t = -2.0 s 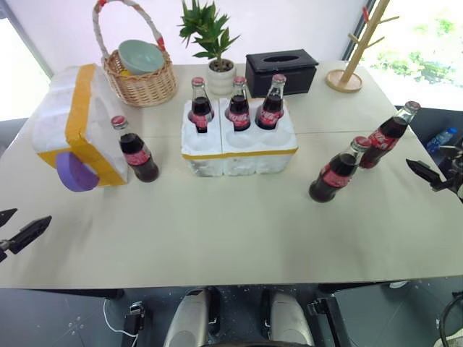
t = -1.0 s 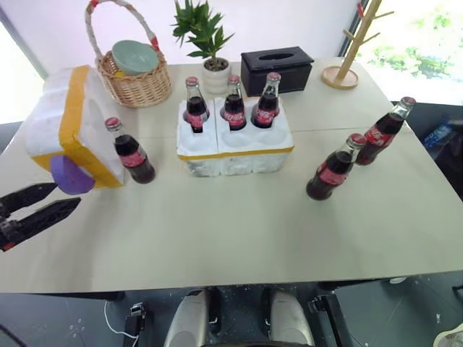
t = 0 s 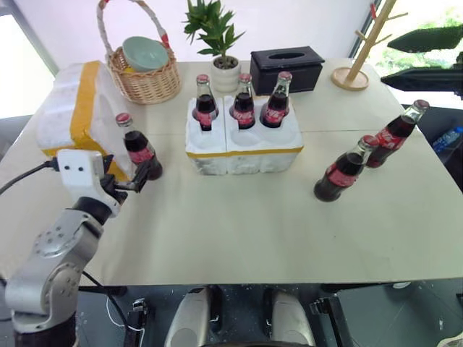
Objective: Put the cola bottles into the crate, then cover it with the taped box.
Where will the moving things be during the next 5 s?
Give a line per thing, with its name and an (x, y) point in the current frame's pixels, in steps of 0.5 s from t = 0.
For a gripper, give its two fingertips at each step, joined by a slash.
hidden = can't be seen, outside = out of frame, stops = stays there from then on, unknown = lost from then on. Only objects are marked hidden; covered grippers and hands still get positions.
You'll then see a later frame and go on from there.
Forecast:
glass cola bottle: (141, 150) (141, 150) (141, 150) (156, 68) (197, 102) (205, 113) (205, 124) (204, 129) stops
left gripper: (113, 155)/(150, 161) (126, 148)/(161, 152) (133, 145)/(161, 147) (172, 68)/(198, 82) (206, 103)/(221, 113) (213, 118)/(227, 128) (192, 80)/(206, 99) (195, 93)/(203, 124) (219, 149)/(225, 183) (223, 143)/(230, 176) (224, 142)/(233, 173)
right gripper: (381, 80)/(387, 45) (367, 92)/(373, 59) (360, 100)/(367, 67) (359, 101)/(368, 69) (357, 108)/(370, 79) (354, 108)/(368, 80) (424, 75)/(409, 39) outside (361, 194)/(390, 177) (327, 185)/(355, 175) (313, 165)/(343, 158)

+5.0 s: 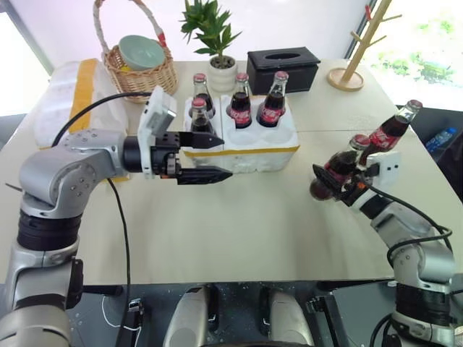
glass cola bottle: (337, 171) (320, 64) (245, 108) (235, 124) (239, 125) stops
glass cola bottle: (386, 137) (379, 133) (379, 133) (379, 133) (381, 134) (383, 135) (383, 135) (380, 129) (342, 127) (303, 125) (273, 124)
white foam box with yellow tape: (82, 121) (72, 124) (70, 124) (70, 124) (75, 122) (79, 121) (79, 121) (74, 123) stops
left gripper: (224, 142)/(233, 173) (188, 132)/(206, 159) (184, 131)/(204, 158) (189, 127)/(209, 153) (217, 137)/(234, 165) (237, 144)/(251, 173) (234, 142)/(249, 172) (231, 142)/(246, 171) (221, 140)/(238, 168) (212, 138)/(229, 166) (197, 137)/(216, 163)
right gripper: (313, 165)/(343, 158) (279, 66)/(305, 56) (221, 114)/(240, 103) (213, 129)/(235, 110) (299, 141)/(327, 130) (373, 145)/(407, 141) (367, 139)/(396, 133) (360, 130)/(384, 124) (323, 132)/(345, 121) (286, 134)/(306, 118) (259, 137)/(279, 116)

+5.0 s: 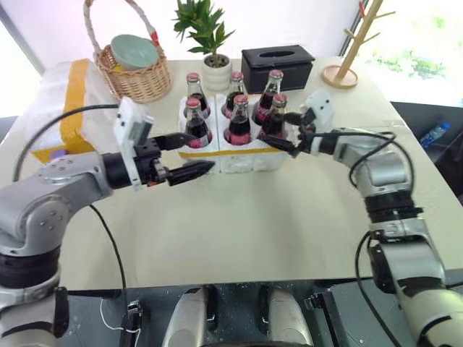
white foam box with yellow tape: (74, 123) (71, 124) (70, 124) (67, 123) (70, 121) (83, 94) (142, 45) (207, 39) (228, 61) (234, 64) (227, 77)
left gripper: (197, 137)/(216, 163) (84, 143)/(122, 160) (50, 171)/(77, 176) (63, 160)/(87, 168) (69, 157)/(85, 166) (68, 143)/(75, 149) (90, 96)/(95, 103) (130, 63)/(133, 71) (143, 55)/(145, 64) (150, 73)/(154, 81) (148, 74)/(151, 82)
right gripper: (259, 137)/(279, 116) (309, 126)/(318, 93) (310, 113)/(314, 71) (305, 109)/(309, 60) (308, 99)/(318, 51) (312, 104)/(324, 59) (320, 110)/(333, 70) (325, 110)/(341, 72) (327, 114)/(344, 80) (326, 116)/(344, 82) (323, 123)/(339, 90)

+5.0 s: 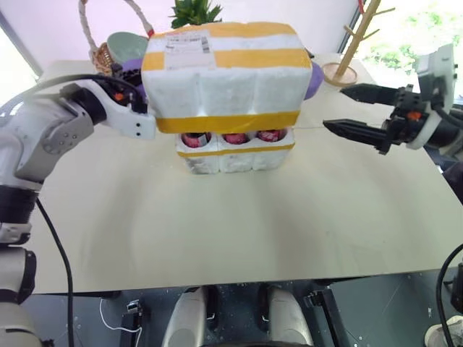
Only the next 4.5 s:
white foam box with yellow tape: (227, 77) (233, 86) (240, 94) (242, 97) (239, 97) (239, 97) (244, 98) (247, 98) (241, 98) (235, 99)
left gripper: (148, 74)/(151, 82) (136, 83)/(146, 104) (121, 89)/(141, 124) (121, 114)/(144, 144) (121, 128)/(136, 153) (134, 121)/(149, 148) (198, 36)/(215, 56) (242, 63)/(255, 87) (214, 35)/(224, 56) (166, 48)/(171, 77)
right gripper: (323, 123)/(339, 90) (320, 130)/(336, 98) (318, 135)/(334, 104) (321, 133)/(337, 104) (328, 111)/(347, 85) (261, 61)/(276, 33) (328, 165)/(331, 129) (325, 177)/(338, 146) (317, 172)/(330, 143) (318, 168)/(332, 141)

